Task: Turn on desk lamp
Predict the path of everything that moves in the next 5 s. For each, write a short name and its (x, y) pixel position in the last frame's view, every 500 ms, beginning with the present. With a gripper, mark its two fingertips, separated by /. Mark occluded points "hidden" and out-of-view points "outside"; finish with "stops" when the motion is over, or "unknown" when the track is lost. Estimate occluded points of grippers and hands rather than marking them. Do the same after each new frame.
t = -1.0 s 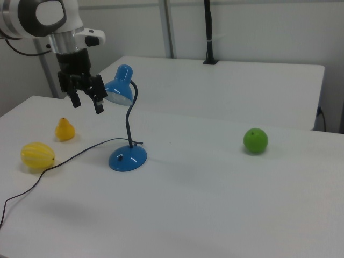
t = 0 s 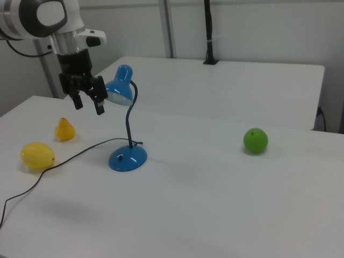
black robot gripper: (79, 108)/(101, 113) (88, 114)/(95, 114) (95, 127)/(97, 126) (101, 143)/(103, 142) (107, 159)/(109, 158) (112, 161)/(115, 160) (118, 157)/(120, 156) stops

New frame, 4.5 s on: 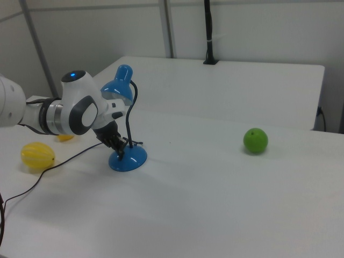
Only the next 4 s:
black robot gripper: (120, 156)/(123, 155) (121, 157)/(123, 156) (121, 157)/(123, 156) (120, 157)/(122, 156) (118, 157)/(121, 156) (116, 157)/(119, 156) (103, 146)/(105, 145) (87, 132)/(90, 131) (85, 119)/(88, 118)

